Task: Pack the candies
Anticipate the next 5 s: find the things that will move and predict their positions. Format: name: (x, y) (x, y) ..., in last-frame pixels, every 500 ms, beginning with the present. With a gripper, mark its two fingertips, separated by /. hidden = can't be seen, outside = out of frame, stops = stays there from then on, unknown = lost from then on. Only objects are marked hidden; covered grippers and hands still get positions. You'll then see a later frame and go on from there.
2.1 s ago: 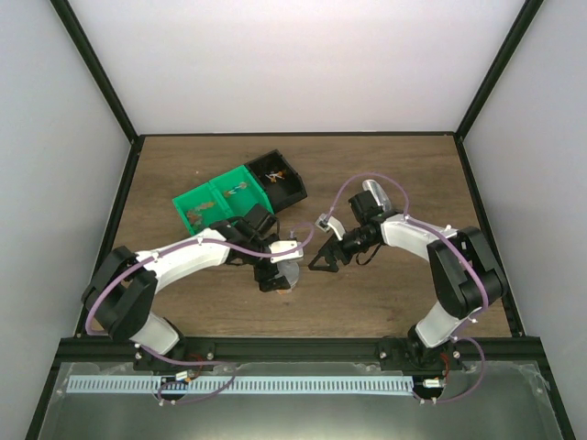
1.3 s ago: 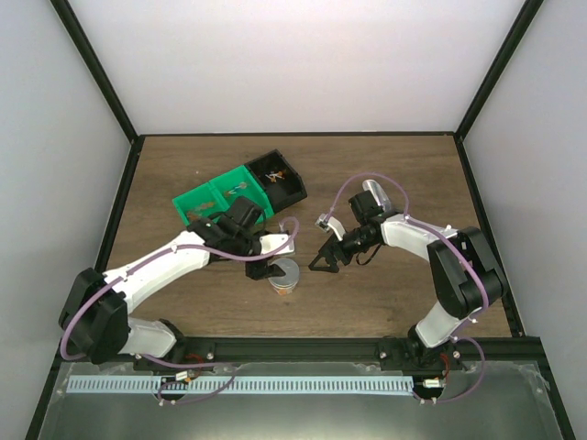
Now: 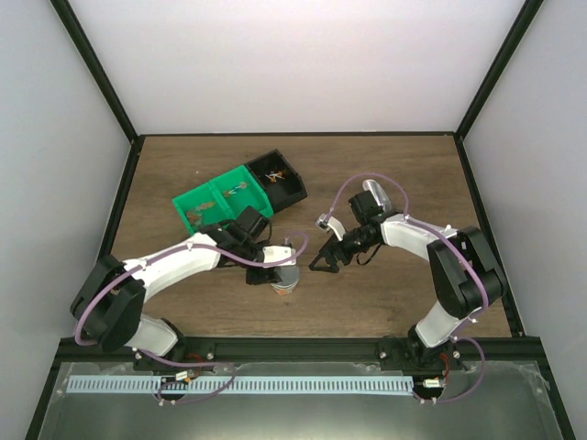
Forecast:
robot's left gripper: (280, 268)/(280, 282) (287, 257)/(288, 273) (291, 256)/(293, 274) (263, 204)/(281, 235) (247, 204)/(271, 229) (254, 225)/(269, 255) (254, 238)/(265, 269) (254, 246)/(263, 276) (266, 255)/(272, 286) (273, 254)/(277, 287) (274, 257)/(278, 288)
robot's right gripper: (311, 267)/(321, 252) (311, 268)/(321, 252) (313, 260)/(324, 240) (310, 236)/(325, 213) (302, 294)/(316, 267) (291, 301)/(303, 272) (286, 299)/(297, 269) (282, 294)/(293, 265) (280, 296)/(290, 267) stops

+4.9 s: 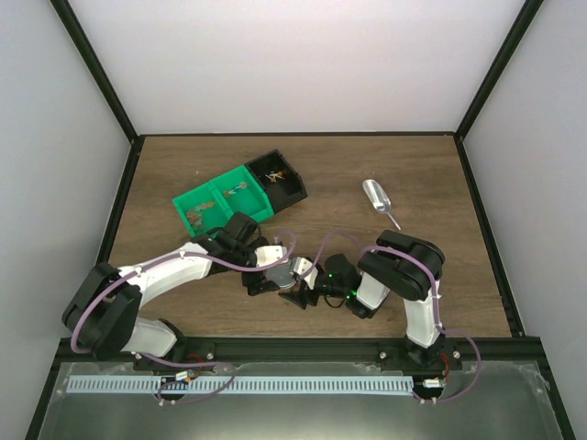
robot's left gripper: (274, 256)/(279, 289) (264, 255)/(270, 284) (266, 254)/(269, 287) (272, 256)/(278, 288) (257, 249)/(265, 277) (270, 259)/(275, 290) (263, 254)/(272, 283) (263, 257)/(270, 289) (269, 258)/(279, 288) (256, 251)/(267, 278) (273, 257)/(280, 287)

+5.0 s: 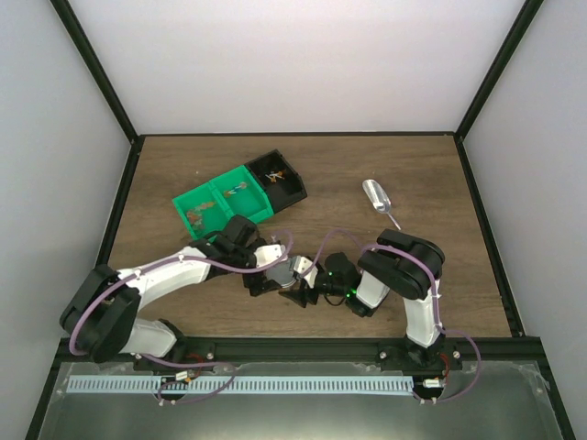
robot's left gripper: (273, 256)/(281, 287) (252, 244)/(264, 270) (268, 256)/(274, 287) (253, 248)/(265, 272) (270, 252)/(277, 284) (275, 253)/(286, 283) (277, 254)/(285, 283) (283, 253)/(280, 282) (272, 244)/(274, 277) (274, 246)/(281, 279) (276, 249)/(279, 284)

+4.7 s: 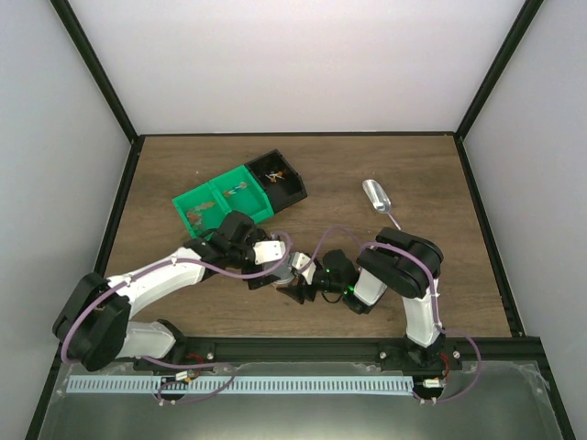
robot's left gripper: (273, 245)/(279, 279) (273, 250)/(277, 285) (256, 245)/(266, 277) (266, 251)/(270, 284) (273, 251)/(281, 284) (257, 249)/(267, 281) (272, 258)/(276, 292) (271, 250)/(278, 283) (252, 246)/(262, 275) (271, 256)/(279, 288) (272, 255)/(282, 285)

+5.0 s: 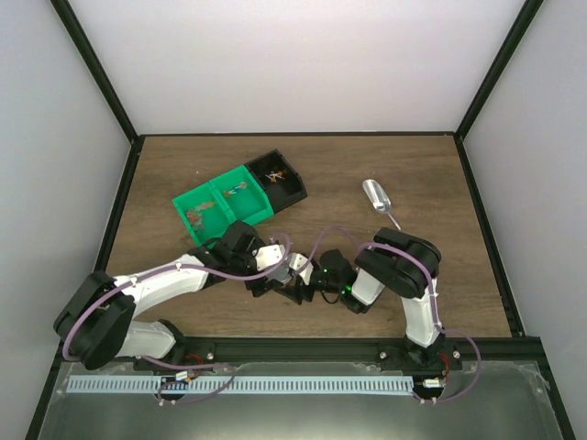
robot's left gripper: (272, 255)/(282, 285) (277, 253)/(275, 283) (272, 254)/(271, 286) (269, 251)/(283, 280) (271, 252)/(281, 279) (273, 251)/(272, 280) (263, 255)/(271, 286) (271, 252)/(284, 281) (270, 253)/(278, 280) (276, 250)/(271, 281) (276, 251)/(273, 280)

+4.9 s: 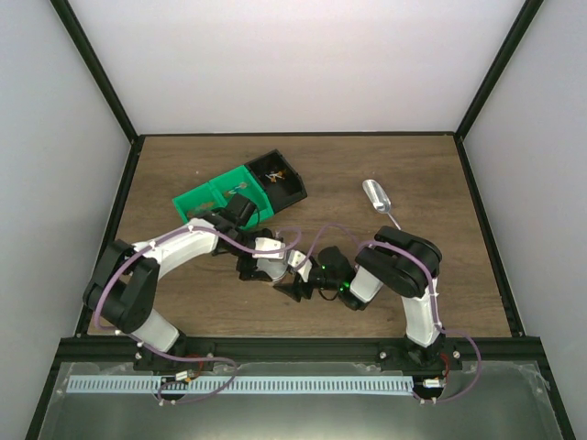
robot's left gripper: (276, 250)/(271, 280) (278, 247)/(282, 275) (275, 248)/(284, 275) (276, 252)/(278, 282) (279, 250)/(275, 282) (269, 244)/(283, 273) (271, 243)/(287, 269) (273, 248)/(286, 277) (272, 248)/(286, 275) (275, 247)/(285, 274) (277, 250)/(281, 278)

